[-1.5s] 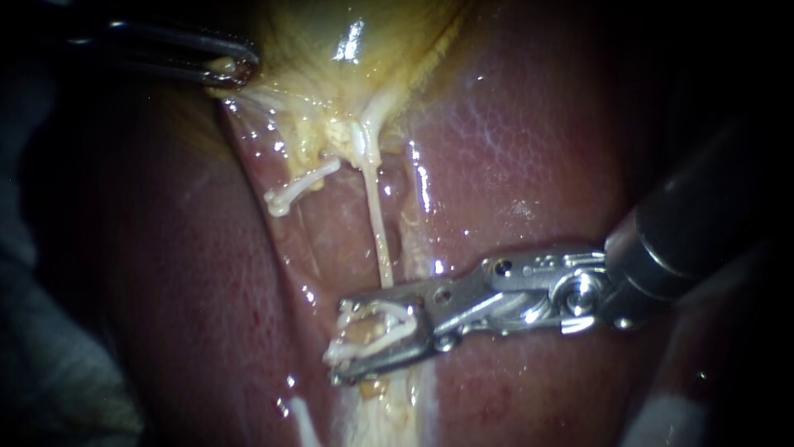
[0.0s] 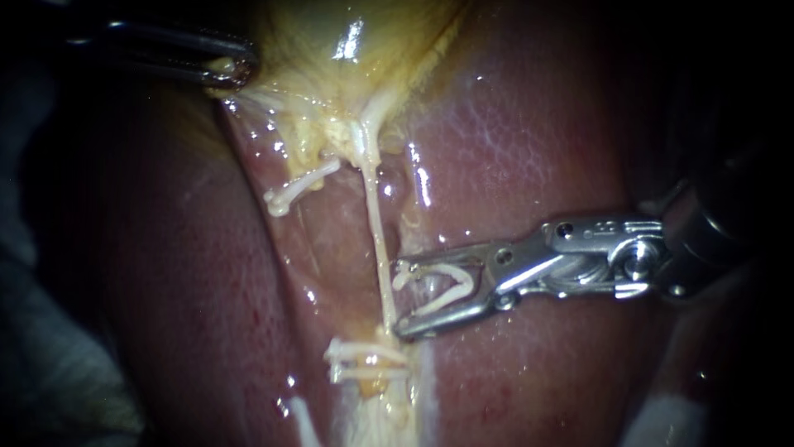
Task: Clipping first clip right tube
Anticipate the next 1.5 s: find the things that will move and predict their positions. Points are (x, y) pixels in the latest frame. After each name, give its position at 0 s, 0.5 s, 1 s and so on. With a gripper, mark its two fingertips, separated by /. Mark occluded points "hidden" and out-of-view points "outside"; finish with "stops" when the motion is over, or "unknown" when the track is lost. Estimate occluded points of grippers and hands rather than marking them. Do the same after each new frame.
white surgical clip: (437, 288) (405, 289) (389, 310) (380, 332)
right gripper: (398, 264)/(397, 332) (369, 267)/(364, 333) (350, 287)/(346, 356) (337, 307)/(334, 379)

